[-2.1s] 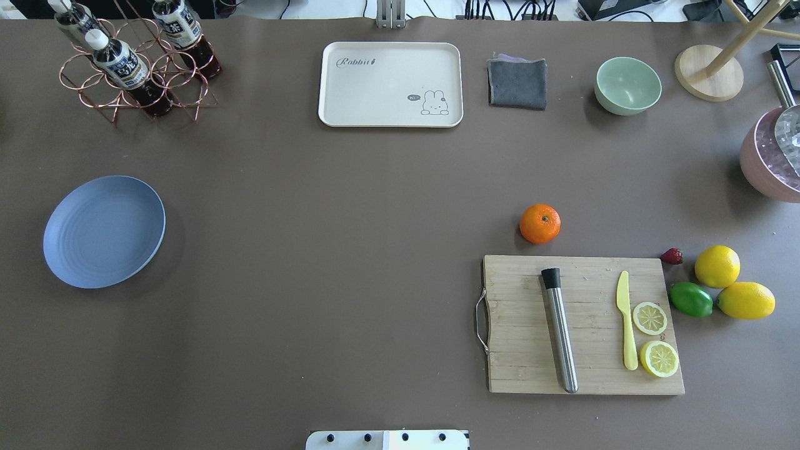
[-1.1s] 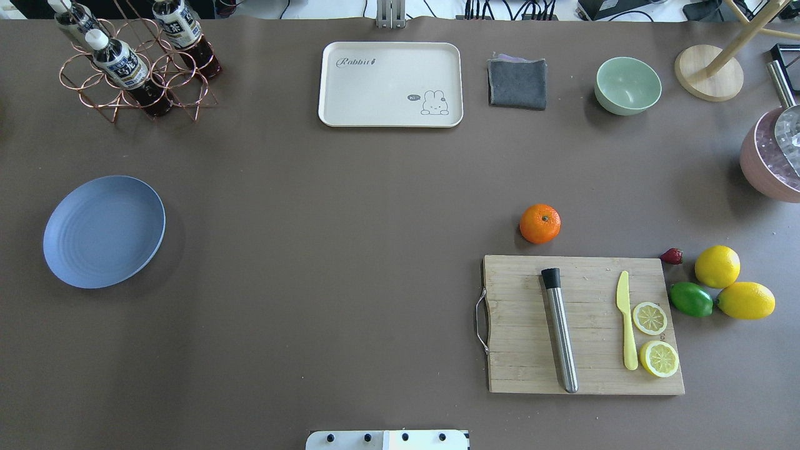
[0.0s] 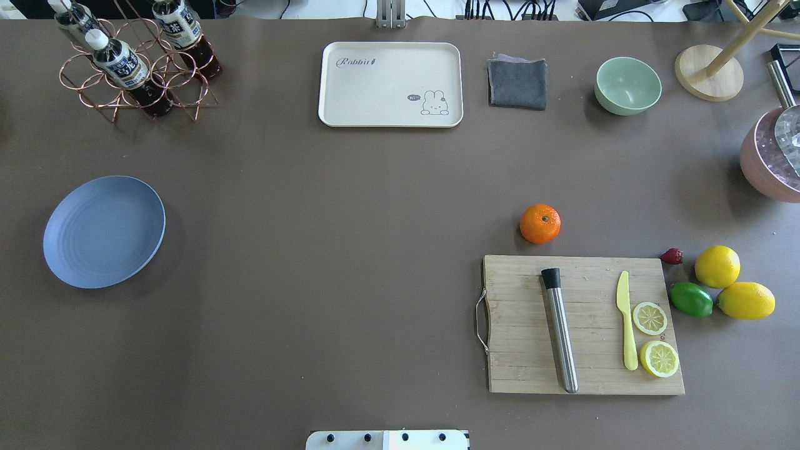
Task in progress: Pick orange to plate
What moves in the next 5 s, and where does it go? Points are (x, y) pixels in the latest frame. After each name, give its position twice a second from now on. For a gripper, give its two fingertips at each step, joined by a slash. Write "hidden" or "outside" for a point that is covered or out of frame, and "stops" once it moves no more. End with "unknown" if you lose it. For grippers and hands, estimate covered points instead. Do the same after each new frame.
blue plate: (104, 231) (104, 231) (104, 231) (104, 231) (104, 231) (104, 231) (104, 231) (104, 231) (104, 231) (128, 222) (176, 204)
robot's left gripper: outside outside outside outside outside outside outside/(15, 219) (22, 209)/(53, 210) (52, 217)/(76, 219) (80, 227)/(85, 227) (104, 204)/(106, 204)
robot's right gripper: outside outside outside outside outside outside outside (761, 213)/(797, 205) (752, 213)/(788, 205) stops

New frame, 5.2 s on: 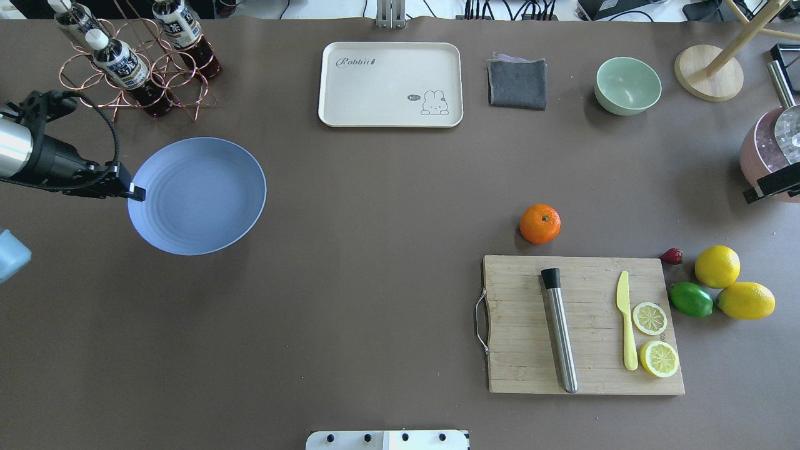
blue plate: (196, 196) (324, 216) (377, 245) (396, 249) stops
orange: (540, 224) (540, 224) (540, 224) (540, 224) (540, 224) (539, 224) (514, 227) (465, 234) (407, 253) (393, 257) (394, 255)
robot's left gripper: (143, 196)/(145, 196) (275, 223)/(277, 223) (330, 254)/(332, 253) (340, 254)/(343, 254) (335, 254)/(348, 251) (323, 256)/(356, 247) (323, 255)/(355, 246) (268, 230)/(301, 222) (203, 204)/(236, 199) (195, 203)/(228, 198) (193, 203)/(228, 198)
robot's right gripper: (738, 202)/(775, 196) (651, 192)/(691, 191) (578, 216)/(621, 212) (530, 225)/(572, 220) (517, 230)/(559, 224) (515, 233)/(555, 226) (508, 224)/(542, 219) (441, 229)/(479, 228) (370, 264)/(409, 265) (363, 264)/(402, 265) (369, 261)/(407, 262)

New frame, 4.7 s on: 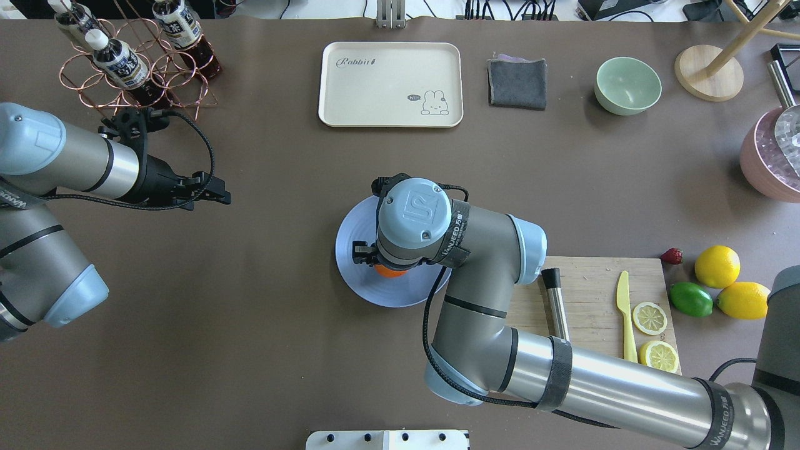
robot's left gripper: (194, 203)/(228, 198) (193, 203)/(228, 198) (191, 200)/(225, 194) (124, 166)/(158, 158) outside/(4, 137) outside outside outside outside outside outside
robot's right gripper: (365, 263)/(404, 264) (370, 260)/(408, 261) (379, 237)/(427, 240) (518, 179)/(569, 176) (728, 157)/(772, 143) outside outside outside outside outside outside

